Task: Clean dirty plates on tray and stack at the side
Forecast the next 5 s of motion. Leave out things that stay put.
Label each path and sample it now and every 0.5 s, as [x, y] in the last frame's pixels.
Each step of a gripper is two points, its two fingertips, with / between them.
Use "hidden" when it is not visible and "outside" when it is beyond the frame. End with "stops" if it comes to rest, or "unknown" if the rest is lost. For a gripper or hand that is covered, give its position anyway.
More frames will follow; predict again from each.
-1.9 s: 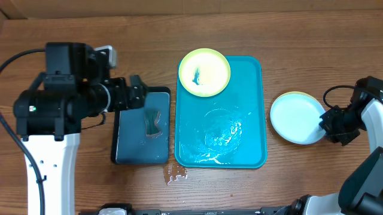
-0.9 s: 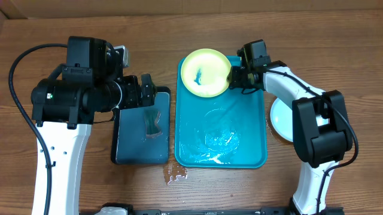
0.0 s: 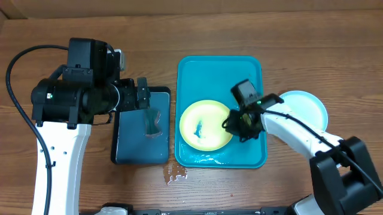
dark green sponge: [153, 123] [153, 123] [152, 123] [147, 117] [150, 120] [153, 128] [178, 127] [203, 126] [208, 125] [203, 129] [195, 129]
robot's left gripper: [114, 99]/[148, 94] [121, 114]/[151, 108] [149, 131]/[155, 130] [146, 117]/[146, 117] [148, 121]/[149, 120] [149, 123]/[153, 122] [149, 115]/[149, 115] [203, 99]/[203, 99] [192, 114]/[192, 114] [216, 127]/[217, 127] [186, 120]/[186, 120]
robot's right gripper: [233, 131]/[233, 131] [242, 114]/[250, 117] [245, 116]/[255, 117] [238, 123]/[248, 124] [236, 126]/[236, 126] stops

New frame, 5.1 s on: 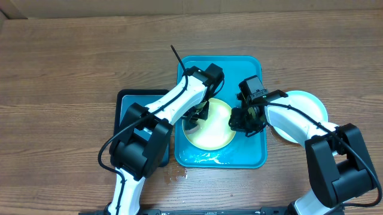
yellow plate: [209, 124] [209, 124] [208, 123] [208, 122] [209, 124] [209, 125] [194, 113] [146, 100] [132, 104] stops
dark green sponge: [191, 125] [225, 131] [189, 127] [191, 123] [195, 124] [152, 126] [144, 129] [145, 130] [145, 130] hidden hidden
robot's left gripper: [186, 117]/[186, 117] [227, 123]/[228, 123] [184, 121]/[184, 121] [206, 109]/[206, 109] [211, 122]/[211, 122] [136, 109]/[136, 109] [114, 109]/[142, 99] [60, 101]/[100, 84] [62, 113]/[102, 96] stops
robot's right gripper: [236, 129]/[236, 129] [236, 129]/[237, 129] [235, 129]/[235, 129] [235, 130]/[236, 130] [236, 130]/[236, 130] [236, 130]/[236, 130] [237, 123]/[237, 123] [173, 93]/[173, 93] [168, 99]/[169, 98] stops

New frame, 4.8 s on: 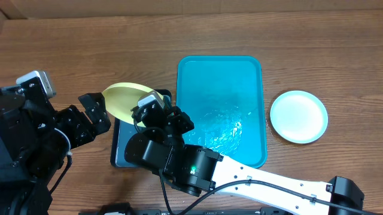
yellow plate: [132, 105] [132, 105] [132, 104] [132, 103] [144, 90] [177, 64] [286, 83] [301, 111] [299, 116] stops
robot's right gripper: [168, 100]/[168, 100] [168, 100]/[169, 100] [168, 100]/[168, 100] [168, 100]/[168, 100] [174, 90]/[174, 90] [207, 66]/[207, 66] [323, 104]/[323, 104] [318, 126]/[326, 136] [270, 113]/[293, 118] [272, 115]/[299, 113] [273, 131]/[303, 124]

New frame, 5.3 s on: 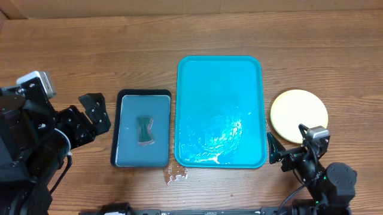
robot's left gripper: [62, 114]/[102, 97] [62, 114]/[102, 97] [62, 114]/[102, 97] [61, 113]/[101, 97] [98, 90]/[135, 89] [108, 120]/[141, 123] [116, 126]/[146, 127] stops
robot's right gripper: [268, 133]/[298, 126] [268, 127]/[297, 118] stops

